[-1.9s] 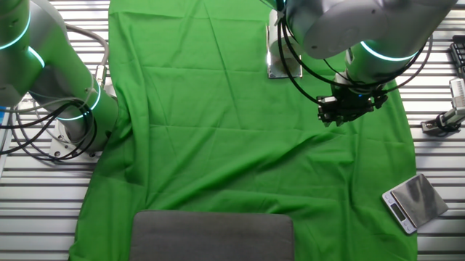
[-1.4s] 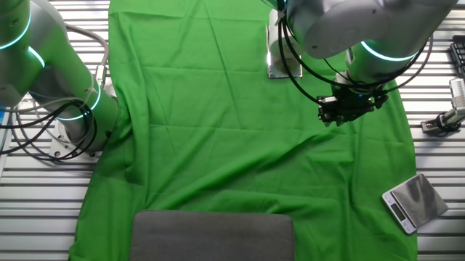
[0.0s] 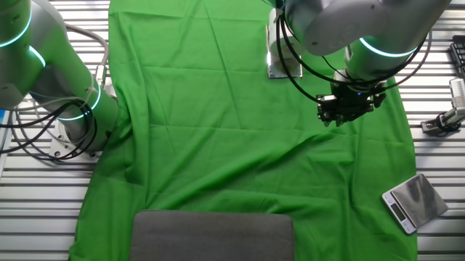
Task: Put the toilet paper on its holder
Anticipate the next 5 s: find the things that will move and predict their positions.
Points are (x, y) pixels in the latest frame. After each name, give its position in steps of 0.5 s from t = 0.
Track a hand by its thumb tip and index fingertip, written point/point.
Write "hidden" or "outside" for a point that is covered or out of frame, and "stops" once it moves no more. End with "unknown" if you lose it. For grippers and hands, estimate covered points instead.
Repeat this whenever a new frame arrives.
human hand: outside outside outside (454, 179)/(452, 170) outside outside (464, 178)/(460, 171) outside outside outside outside

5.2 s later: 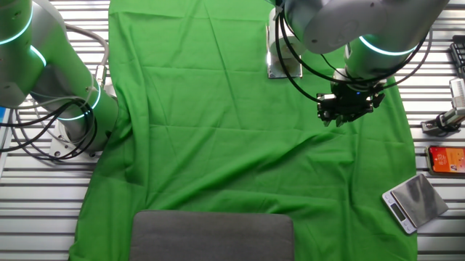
human hand: outside outside outside outside (461, 176)/(456, 150) (453, 176)/(458, 141) outside outside outside outside outside

